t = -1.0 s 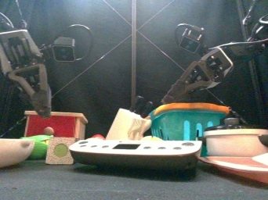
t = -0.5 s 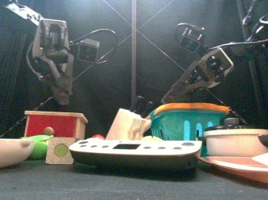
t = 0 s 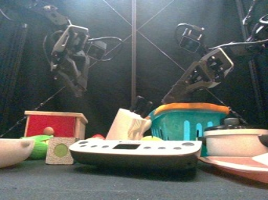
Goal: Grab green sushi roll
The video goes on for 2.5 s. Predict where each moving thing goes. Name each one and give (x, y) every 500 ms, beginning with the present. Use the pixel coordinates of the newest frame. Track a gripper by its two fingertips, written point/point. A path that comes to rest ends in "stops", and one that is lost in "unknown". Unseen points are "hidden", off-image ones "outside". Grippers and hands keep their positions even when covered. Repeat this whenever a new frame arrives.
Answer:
left gripper: (77, 97)/(80, 96) (70, 112)/(79, 110) (62, 124)/(86, 114) (61, 132)/(85, 124) (59, 141)/(84, 133) (58, 149)/(83, 143)
right gripper: (164, 104)/(162, 101) (165, 104)/(163, 102) (167, 105)/(165, 103) (168, 104)/(166, 102) (169, 103)/(167, 101) (170, 101)/(167, 99)

